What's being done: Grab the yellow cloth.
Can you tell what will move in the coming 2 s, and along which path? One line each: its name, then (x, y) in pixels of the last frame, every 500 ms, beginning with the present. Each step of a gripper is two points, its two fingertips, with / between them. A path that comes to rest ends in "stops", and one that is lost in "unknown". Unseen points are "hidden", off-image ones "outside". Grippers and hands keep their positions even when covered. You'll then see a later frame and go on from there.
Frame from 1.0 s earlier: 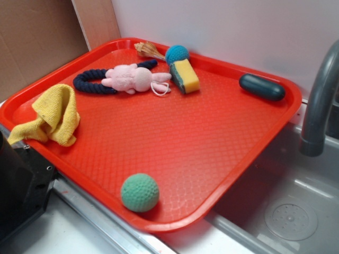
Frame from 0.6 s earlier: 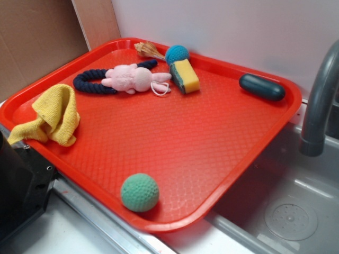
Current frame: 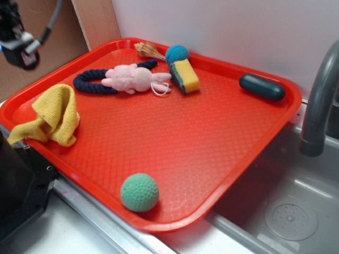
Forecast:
yellow cloth: (52, 117) (52, 118) (52, 123) (49, 120) (56, 73)
robot's right gripper: (0, 53)/(30, 65) (33, 88)/(57, 102) (59, 111)/(81, 127) (58, 116)/(70, 126) (66, 63)/(75, 68)

